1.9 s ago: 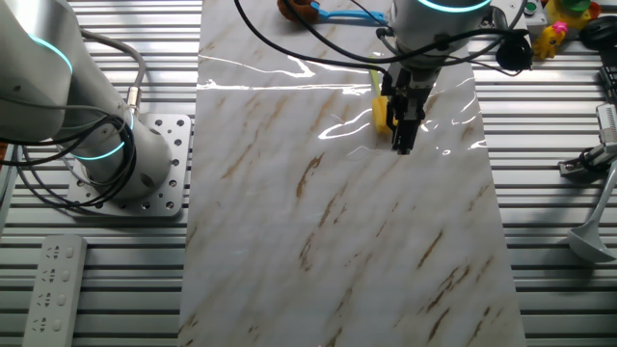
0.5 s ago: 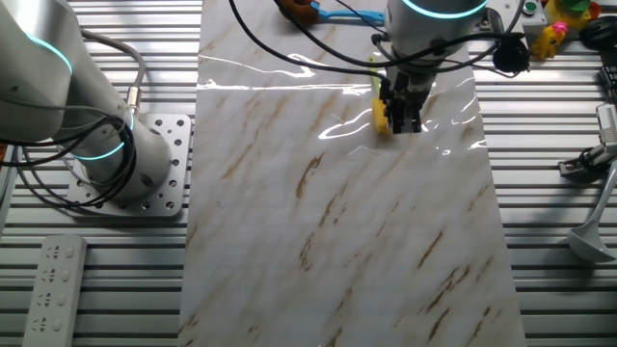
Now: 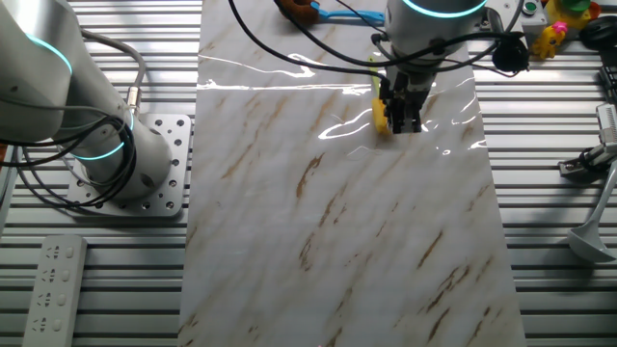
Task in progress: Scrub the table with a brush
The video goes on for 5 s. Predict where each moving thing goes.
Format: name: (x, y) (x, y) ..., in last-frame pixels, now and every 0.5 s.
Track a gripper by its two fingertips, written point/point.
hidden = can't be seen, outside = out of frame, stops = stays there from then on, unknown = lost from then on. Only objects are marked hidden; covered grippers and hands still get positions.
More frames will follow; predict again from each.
gripper: (393, 125)/(393, 125) (392, 125)/(392, 125) (390, 126)/(390, 126) (391, 127)/(391, 127) (407, 125)/(407, 125) (408, 124)/(408, 124) (408, 125)/(408, 125) (405, 101)/(405, 101) (387, 72)/(396, 74) (381, 69)/(400, 71) (380, 63)/(400, 65)

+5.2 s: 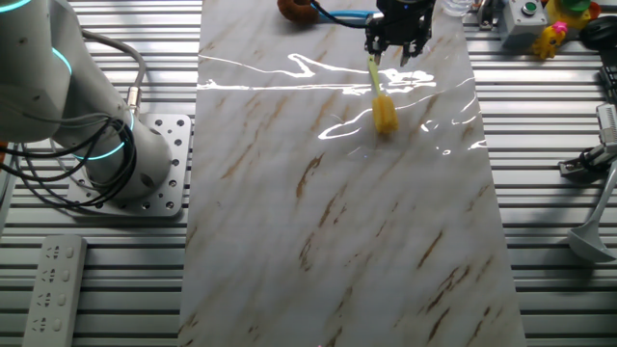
gripper: (379, 63)/(399, 65) (380, 64)/(399, 65) (376, 75)/(395, 76) (366, 77)/(384, 78) (369, 78)/(380, 79) (372, 79)/(381, 79) (372, 80)/(381, 81) (371, 79)/(380, 80) (372, 80)/(379, 80) (374, 81)/(379, 81) (375, 88)/(379, 88)

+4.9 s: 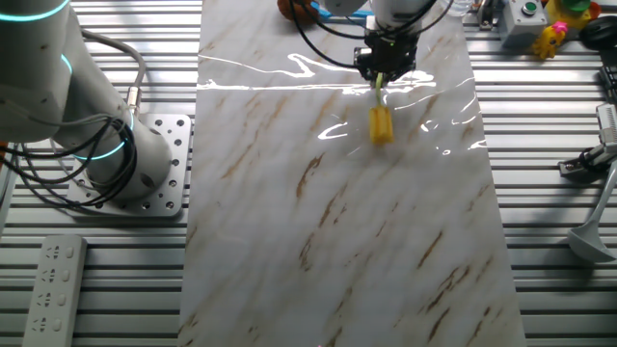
yellow sponge brush: (381, 113) (382, 120) (376, 124) (375, 123) (363, 124) (354, 125) (357, 126) (370, 128) (381, 128) (378, 128) (359, 129)
gripper: (375, 87)/(379, 87) (373, 94)/(378, 94) (369, 97)/(374, 97) (369, 96)/(374, 97) (367, 93)/(371, 93) (354, 99)/(359, 99) (356, 100)/(361, 101) (372, 100)/(377, 100) (381, 99)/(386, 100) (378, 101)/(383, 101) (362, 102)/(366, 102)

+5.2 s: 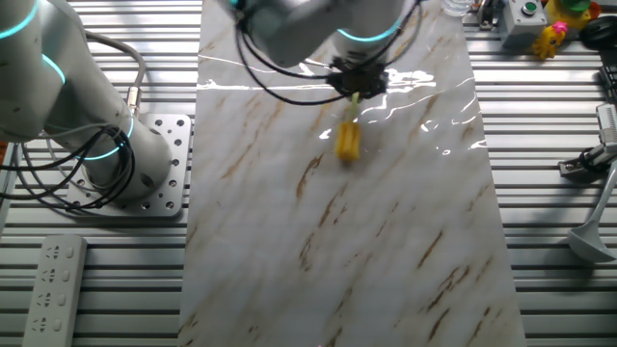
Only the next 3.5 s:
yellow sponge brush: (351, 129) (349, 128) (358, 125) (373, 121) stops
gripper: (352, 99)/(356, 100) (346, 99)/(351, 100) (362, 95)/(367, 95) (371, 92)/(376, 92) (363, 94)/(372, 95) (358, 94)/(385, 98) (367, 89)/(377, 91) (373, 90)/(373, 90)

